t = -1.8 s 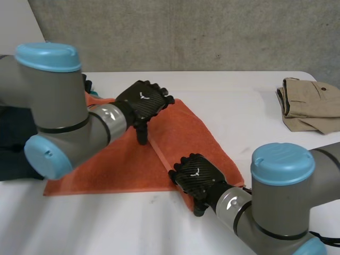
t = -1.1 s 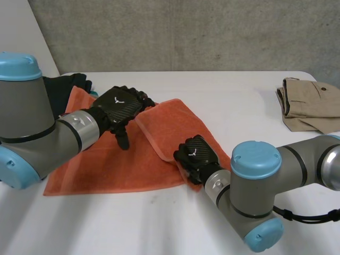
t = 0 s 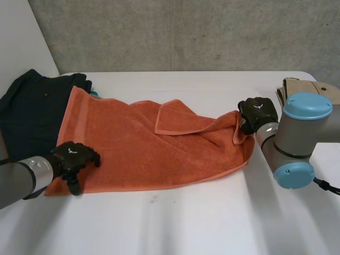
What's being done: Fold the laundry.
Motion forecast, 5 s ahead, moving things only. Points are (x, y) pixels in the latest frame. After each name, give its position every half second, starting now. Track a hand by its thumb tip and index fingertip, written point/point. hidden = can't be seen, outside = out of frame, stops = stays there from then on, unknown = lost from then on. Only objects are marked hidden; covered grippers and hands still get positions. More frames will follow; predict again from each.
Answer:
orange towel: (144, 144) (144, 144) (144, 144) (143, 145) (149, 118) (155, 91) (164, 86) (177, 115) (178, 120) (181, 125) (189, 149)
left robot hand: (76, 193)/(98, 164) (78, 191)/(95, 166) (79, 190)/(92, 168) (80, 189)/(90, 169) (74, 119)/(84, 104) (68, 50)/(79, 39) (73, 35)/(83, 26) (94, 102)/(101, 91) (97, 109)/(104, 95) (92, 116)/(99, 103) (78, 154)/(90, 143)
right robot hand: (244, 131)/(241, 116) (241, 132)/(238, 117) (239, 133)/(235, 117) (236, 134)/(232, 118) (258, 87)/(254, 73) (280, 40)/(276, 28) (287, 42)/(283, 26) (271, 119)/(269, 88) (268, 137)/(242, 112) (261, 146)/(247, 137) (325, 157)/(304, 142)

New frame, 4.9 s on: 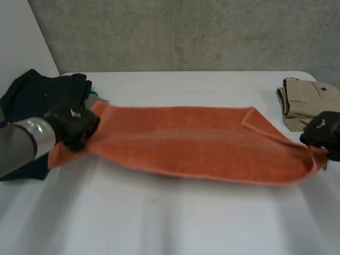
orange towel: (189, 142) (176, 83) (171, 52) (178, 119) (175, 96) (195, 19) (193, 65) (191, 110) (188, 145) (187, 136) (187, 138)
left robot hand: (78, 148)/(88, 138) outside outside (87, 108)/(97, 95) (66, 92)/(81, 78) outside outside outside (99, 137)/(108, 128) (104, 118)/(112, 107) (105, 127)/(121, 100)
right robot hand: (325, 156)/(305, 141) outside outside (288, 121)/(282, 109) outside outside outside outside (308, 125)/(300, 115) (292, 114)/(287, 103) (279, 125)/(265, 98)

